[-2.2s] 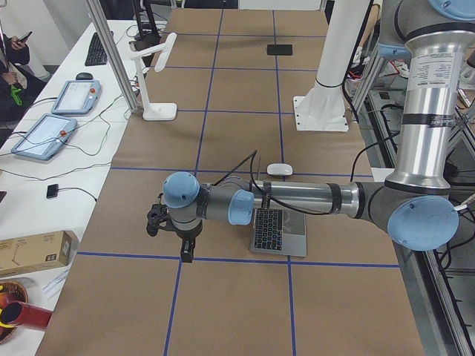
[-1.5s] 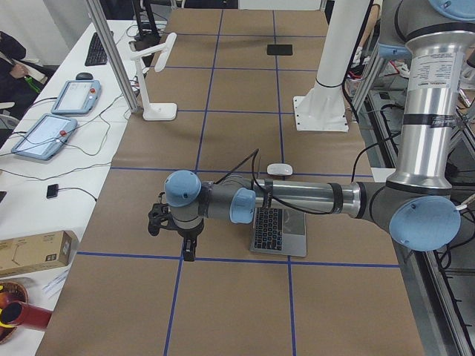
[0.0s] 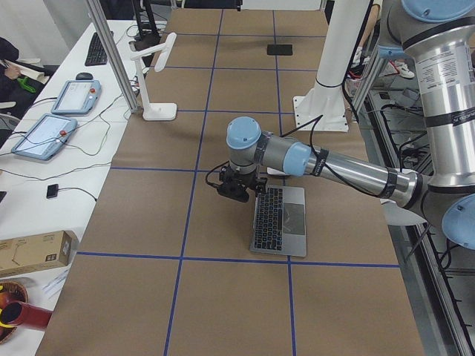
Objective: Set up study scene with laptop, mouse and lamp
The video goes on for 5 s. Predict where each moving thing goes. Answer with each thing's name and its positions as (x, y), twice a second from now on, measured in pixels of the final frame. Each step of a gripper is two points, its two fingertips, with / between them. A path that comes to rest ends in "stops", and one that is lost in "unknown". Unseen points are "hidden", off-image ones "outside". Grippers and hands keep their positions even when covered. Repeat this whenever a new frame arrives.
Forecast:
grey laptop: (273, 219) (273, 219) (273, 219) (273, 219) (273, 219) (273, 218) (272, 215) (258, 190) (244, 163) (230, 138) (222, 128)
robot's left gripper: (256, 195)/(231, 187) (263, 184)/(239, 180) (270, 190)/(246, 188) (266, 197)/(243, 195) (264, 197)/(241, 195) (260, 196)/(245, 194) (254, 188)/(253, 188) (251, 168)/(250, 168) (230, 132)/(229, 132) (216, 101)/(214, 101) (208, 85)/(207, 85)

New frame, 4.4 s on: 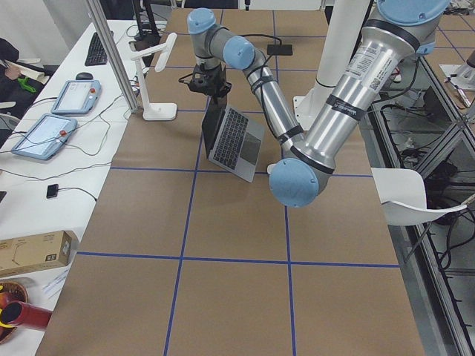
grey laptop: (231, 139) (223, 129) (216, 119) (211, 114) (209, 116) (206, 120) (201, 121) (195, 122) stops
robot's left gripper: (218, 104)/(217, 104) (208, 86)/(207, 86) (203, 80)/(202, 80) (199, 79)/(198, 79) (196, 88)/(195, 88) (196, 95)/(195, 95) (191, 99)/(190, 98) (186, 101)/(185, 101) (188, 98)/(177, 93) (208, 99)/(191, 89) (223, 105)/(210, 91)

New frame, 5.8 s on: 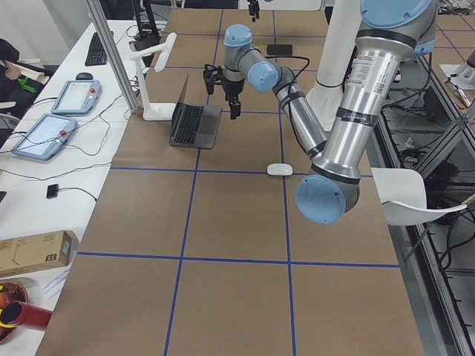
robot's left gripper: (233, 119)/(228, 101) (235, 116)/(233, 98) (237, 117)/(236, 99) (238, 118)/(237, 100) stops
robot's right gripper: (255, 21)/(259, 18) (267, 27)/(269, 24) (273, 33)/(274, 31) (277, 38)/(277, 35) (279, 43)/(279, 38) (278, 45)/(278, 40) (278, 46)/(279, 41) (280, 47)/(280, 42) (282, 48)/(282, 43) (283, 48)/(283, 45) (282, 47)/(282, 47)

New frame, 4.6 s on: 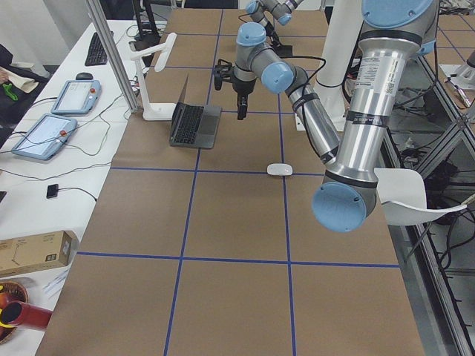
black mouse pad: (280, 50) (269, 50) (259, 49) (246, 47) (228, 42) (226, 50) (224, 58) (222, 71) (220, 88) (220, 93) (220, 93)
robot's left gripper: (240, 119)/(240, 101) (240, 119)/(240, 101) (239, 121)/(240, 103) (227, 137)/(230, 120) (201, 173)/(207, 154) (185, 203)/(194, 182) (174, 230)/(186, 206) (171, 241)/(184, 216) (172, 244)/(185, 219) (173, 239)/(183, 213) (183, 217)/(186, 192)
robot's right gripper: (283, 48)/(283, 45) (282, 47)/(282, 47) (272, 49)/(272, 49) (252, 44)/(252, 44) (234, 36)/(234, 36) (228, 40)/(228, 40) (230, 53)/(230, 53) (230, 64)/(230, 64) (225, 67)/(225, 65) (222, 64)/(224, 55) (227, 56)/(228, 46)

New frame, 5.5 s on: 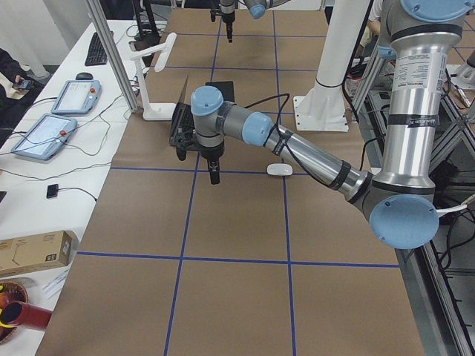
white computer mouse: (280, 170) (280, 170) (280, 170) (280, 170) (280, 170) (280, 170) (280, 170) (275, 163) (261, 145) (247, 125) (234, 98)
robot's left gripper: (214, 184)/(212, 163) (240, 172)/(237, 154) (266, 172)/(264, 157) (280, 174)/(278, 160) (284, 175)/(283, 161) (283, 178)/(282, 164) (282, 177)/(282, 167) (281, 175)/(281, 165) (269, 164)/(269, 154) (251, 134)/(252, 124) (237, 108)/(237, 99)
robot's right gripper: (232, 43)/(232, 33) (238, 33)/(237, 24) (241, 29)/(239, 20) stops

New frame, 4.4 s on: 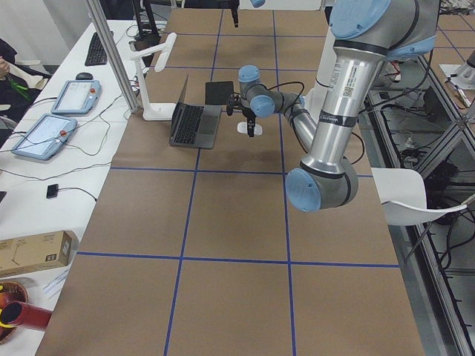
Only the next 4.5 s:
white computer mouse: (249, 128) (235, 102) (227, 93) (219, 87) (221, 88) (228, 92) (226, 95) (226, 97) hidden hidden
robot's left gripper: (253, 138)/(254, 128) (239, 111)/(239, 102) (224, 95)/(223, 86) (218, 90)/(218, 82) (224, 95)/(224, 88) (231, 98)/(230, 91) (229, 99)/(228, 89) (227, 95)/(227, 83) (230, 109)/(232, 96) (215, 144)/(218, 130)

